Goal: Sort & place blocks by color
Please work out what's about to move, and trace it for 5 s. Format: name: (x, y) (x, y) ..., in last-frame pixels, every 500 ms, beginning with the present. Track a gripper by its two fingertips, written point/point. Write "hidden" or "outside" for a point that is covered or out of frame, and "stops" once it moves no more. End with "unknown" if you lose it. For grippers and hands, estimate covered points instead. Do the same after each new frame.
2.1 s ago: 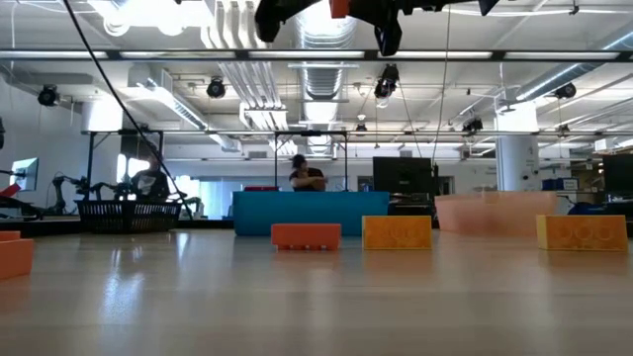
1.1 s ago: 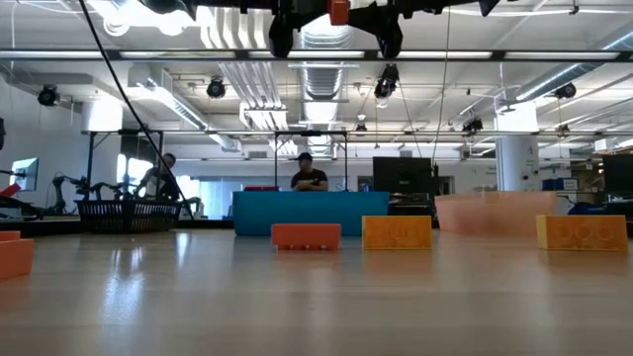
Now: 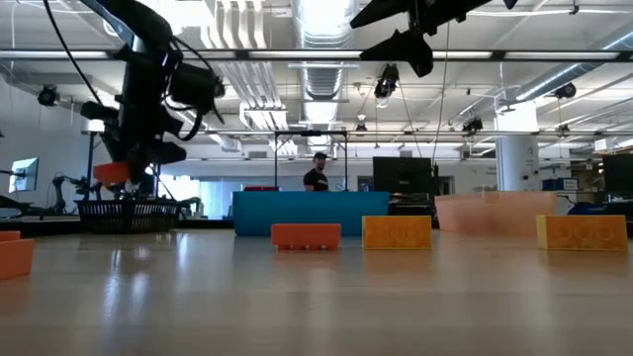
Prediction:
orange toy block: (112, 173) (113, 192) hidden hidden hidden hidden hidden hidden hidden hidden hidden
yellow toy block: (582, 232) (582, 232) (582, 232) (582, 232) (582, 232) (580, 232) (533, 200) (377, 151) hidden hidden hidden
robot's left gripper: (123, 172)/(133, 179) (117, 175)/(134, 186) (181, 154)/(202, 148) (249, 97)/(264, 77) (251, 103)/(266, 84) (250, 105)/(266, 86) (250, 106)/(266, 87) (266, 84)/(280, 61) (272, 73)/(285, 49) (266, 83)/(279, 56) (259, 108)/(271, 81)
robot's right gripper: (352, 26)/(360, 55) (352, 25)/(360, 55) (385, 55)/(399, 89) (581, 113)/(585, 134) (621, 169)/(607, 180) (599, 243)/(583, 239) (558, 217)/(556, 217) (352, 132)/(357, 137) (330, 168)/(343, 173) (353, 140)/(363, 144) (367, 80)/(373, 85)

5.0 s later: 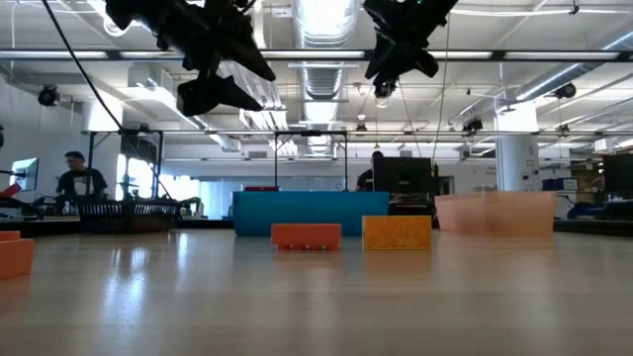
orange toy block: (306, 236) (306, 236) (306, 236) (292, 230) (258, 216) (217, 198) (164, 173) hidden hidden hidden hidden
robot's left gripper: (259, 108)/(271, 81) (280, 166)/(277, 152) (295, 225)/(293, 225) (301, 228)/(299, 229) (297, 231)/(297, 232) (205, 187)/(209, 187) (144, 181)/(155, 177) (116, 205)/(136, 201) (128, 192)/(154, 184) (167, 161)/(188, 144) (220, 113)/(232, 88)
robot's right gripper: (367, 80)/(373, 85) (368, 76)/(373, 80) (367, 74)/(371, 78) (368, 76)/(371, 79) (368, 76)/(371, 79) (368, 75)/(371, 79) (367, 75)/(371, 78) (367, 75)/(370, 78) (365, 71)/(369, 74) (391, 69)/(394, 74) (402, 99)/(399, 111)

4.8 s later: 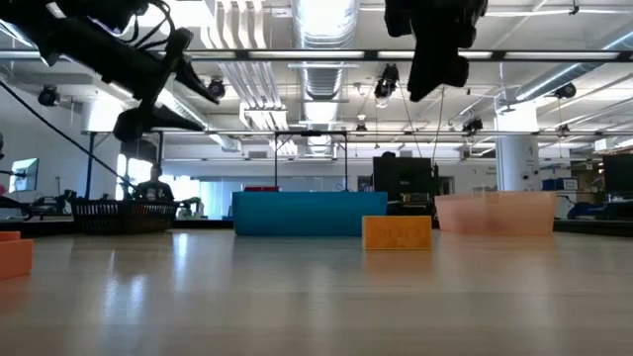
yellow toy block: (397, 232) (397, 232) (397, 232) (357, 238) (160, 267) (46, 285) (51, 286) (55, 278) (65, 259) (98, 249) (136, 241)
robot's left gripper: (202, 129)/(217, 106) (233, 107)/(244, 81) (242, 123)/(254, 97) (245, 114)/(256, 87) (245, 114)/(256, 88) (245, 93)/(253, 63) outside (62, 87)/(62, 87) (56, 241)/(56, 241) (186, 155)/(186, 155) (180, 128)/(180, 128)
robot's right gripper: (411, 89)/(413, 96) (406, 143)/(399, 154) (415, 198)/(407, 205) (425, 243)/(422, 244) (409, 222)/(409, 222) (378, 167)/(378, 167) (402, 131)/(402, 131) (416, 92)/(416, 92) (419, 85)/(419, 86) (415, 82)/(415, 82) (399, 72)/(399, 72)

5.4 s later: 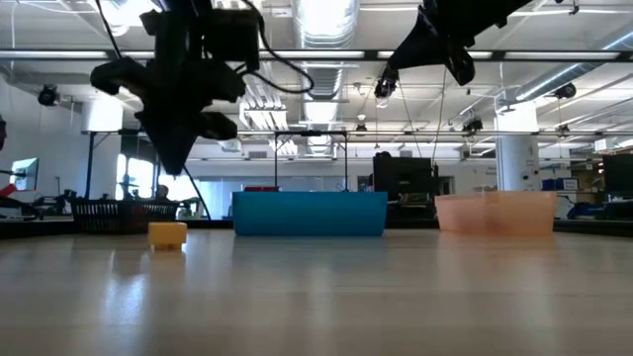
yellow toy block: (167, 235) (167, 235) (167, 235) (167, 235) (186, 235) (231, 190) hidden hidden hidden hidden hidden
robot's left gripper: (171, 170)/(171, 170) (158, 177)/(157, 177) (206, 169)/(167, 165) (188, 214)/(141, 214) (199, 229)/(159, 235) (210, 211)/(197, 215) (306, 43)/(309, 35) outside outside outside outside
robot's right gripper: (389, 64)/(389, 64) (389, 65)/(390, 65) (391, 66)/(391, 66) (392, 69)/(392, 69) (393, 71)/(393, 71) (392, 68)/(392, 68) outside outside outside outside outside

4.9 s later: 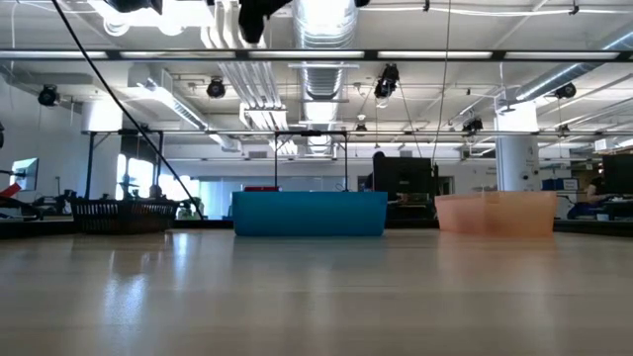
yellow toy block: hidden (323, 54) (334, 187) hidden hidden hidden hidden hidden hidden hidden hidden
robot's left gripper: outside (305, 50)/(312, 20) (270, 102)/(284, 74) (202, 136)/(225, 114) (132, 146)/(161, 122) outside/(6, 84) outside outside outside outside outside
robot's right gripper: outside (314, 23)/(318, 33) (322, 184)/(329, 187) (320, 198)/(333, 201) (331, 149)/(347, 156) (343, 70)/(354, 82) (364, 53)/(372, 65) (345, 57)/(353, 66) (343, 33)/(351, 46) (344, 37)/(352, 50) (345, 40)/(353, 53)

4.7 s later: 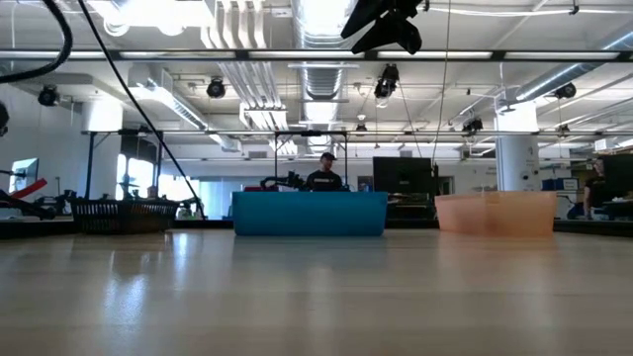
robot's left gripper: outside outside outside outside outside outside (12, 88)/(6, 69) outside outside outside outside
robot's right gripper: (344, 37)/(352, 51) (346, 40)/(354, 53) (345, 40)/(354, 53) (345, 39)/(354, 53) (344, 36)/(353, 51) (343, 32)/(353, 47) (351, 5)/(357, 21) outside outside outside outside

